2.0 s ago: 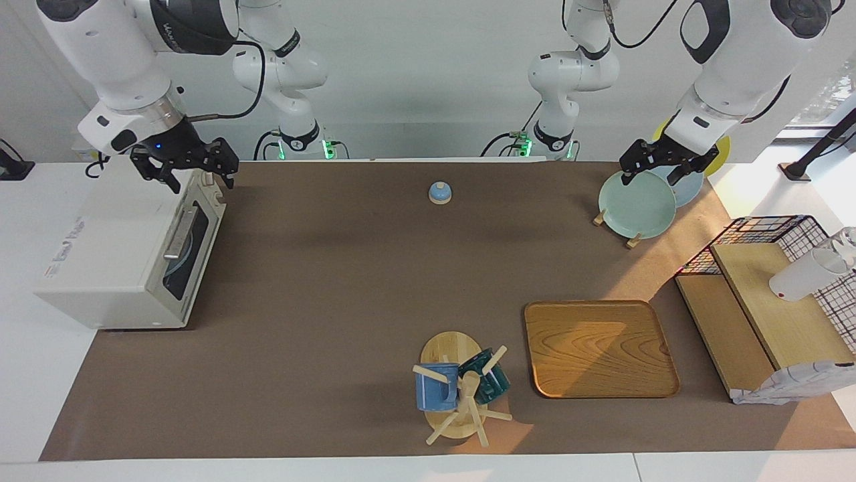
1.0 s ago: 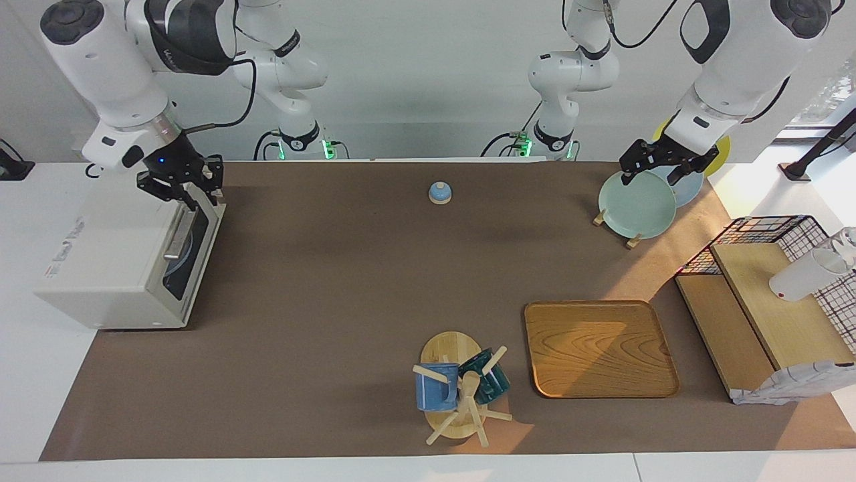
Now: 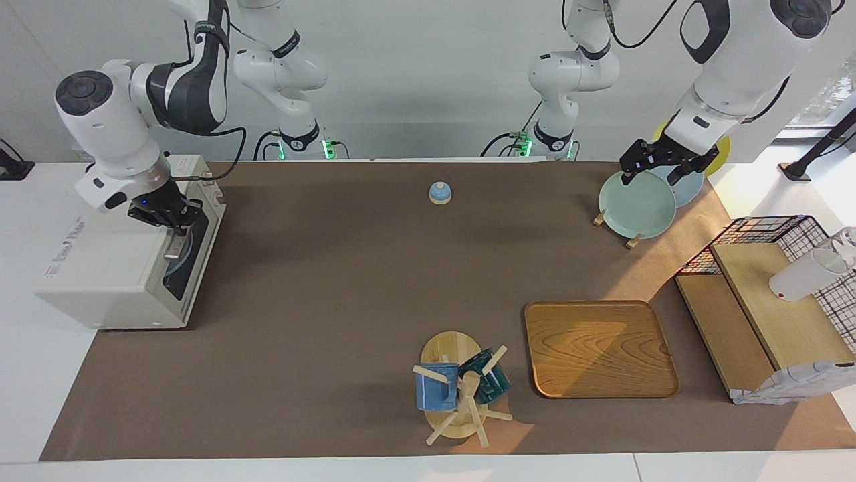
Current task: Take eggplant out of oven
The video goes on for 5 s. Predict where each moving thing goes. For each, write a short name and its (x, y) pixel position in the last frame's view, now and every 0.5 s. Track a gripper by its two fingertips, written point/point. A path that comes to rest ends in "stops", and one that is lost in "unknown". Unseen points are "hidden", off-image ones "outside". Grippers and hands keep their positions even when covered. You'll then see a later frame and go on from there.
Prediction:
toaster oven door: (189, 249) (193, 250) (212, 255) (230, 266) stops
light blue plate: (175, 250) (175, 250) (177, 250) (182, 251) (188, 253) (191, 254) (193, 254) (194, 254) (211, 253) (318, 240) (414, 246)
dark purple eggplant: hidden hidden hidden (186, 256) (194, 257) (195, 258) (195, 258) (197, 259) (213, 258) (311, 241) (407, 247)
robot's left gripper: (627, 181)/(670, 181) (627, 181)/(670, 181) (627, 181)/(670, 181) (627, 181)/(670, 181) (627, 181)/(670, 181) (627, 181)/(670, 181) (625, 181)/(668, 180) (627, 181)/(670, 180) (627, 181)/(670, 180) (628, 181)/(671, 180) (647, 186)/(690, 184)
robot's right gripper: (182, 233)/(182, 233) (193, 238)/(193, 238) (238, 255)/(239, 255) (267, 278)/(268, 278) (280, 279)/(280, 279) (255, 259)/(271, 258) (223, 242)/(252, 241) (219, 248)/(241, 245) (247, 241)/(250, 241) (359, 219)/(360, 219) (451, 225)/(452, 225)

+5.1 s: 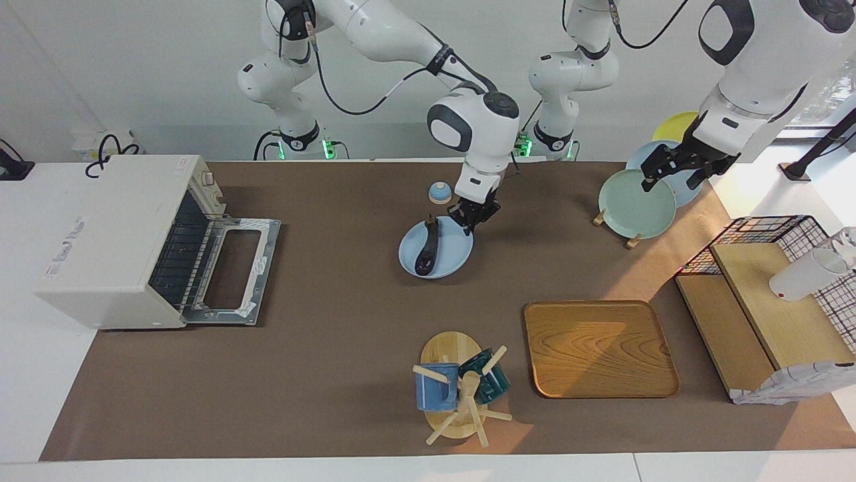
toaster oven door: (234, 270) (234, 270) (234, 270) (234, 270) (234, 270) (234, 270) (229, 265) (204, 254) (189, 249) stops
light blue plate: (436, 248) (450, 261) stops
dark purple eggplant: (428, 249) (447, 262) (463, 265) (463, 265) (463, 265) (463, 265) (463, 265) (462, 265) (466, 267) (517, 281) (566, 305)
robot's left gripper: (649, 188)/(691, 185) (652, 201)/(693, 198) (646, 208)/(688, 205) (577, 229)/(618, 233) (481, 251)/(519, 258) (451, 264)/(486, 270) (449, 269)/(483, 275) (448, 269)/(477, 274) (454, 271)/(468, 273) (504, 280)/(518, 280) (589, 319)/(603, 317)
robot's right gripper: (467, 235)/(468, 235) (484, 249)/(486, 248) (462, 251)/(475, 248) (343, 259)/(343, 259) (298, 269)/(298, 269) (275, 271)/(275, 270) (268, 265)/(268, 265) (220, 236)/(221, 236) (179, 219)/(186, 218) (197, 191)/(215, 189) (175, 193)/(224, 186)

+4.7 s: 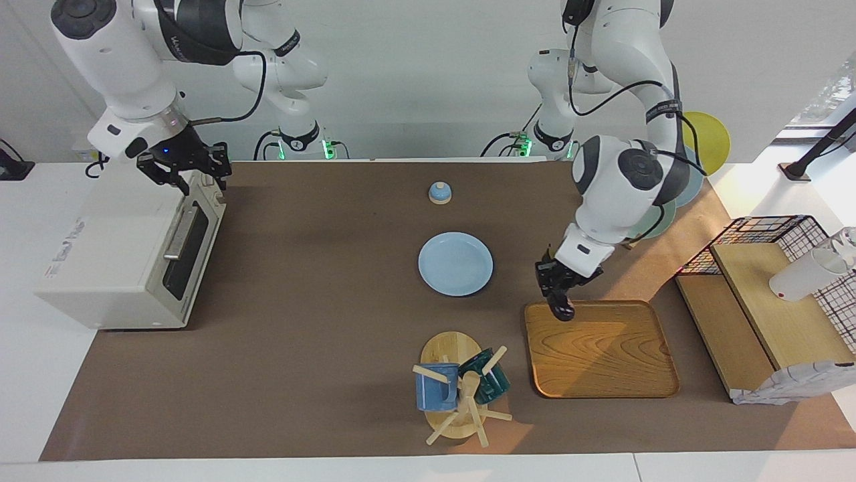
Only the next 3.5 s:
dark purple eggplant: (555, 291) (573, 315) (592, 339) (602, 352) stops
robot's left gripper: (545, 294)/(560, 293) (598, 342)/(611, 340) (598, 354)/(612, 352) (595, 350)/(629, 345) (625, 311)/(663, 306) (636, 229)/(677, 224) (626, 184)/(666, 180) (620, 184)/(661, 180)

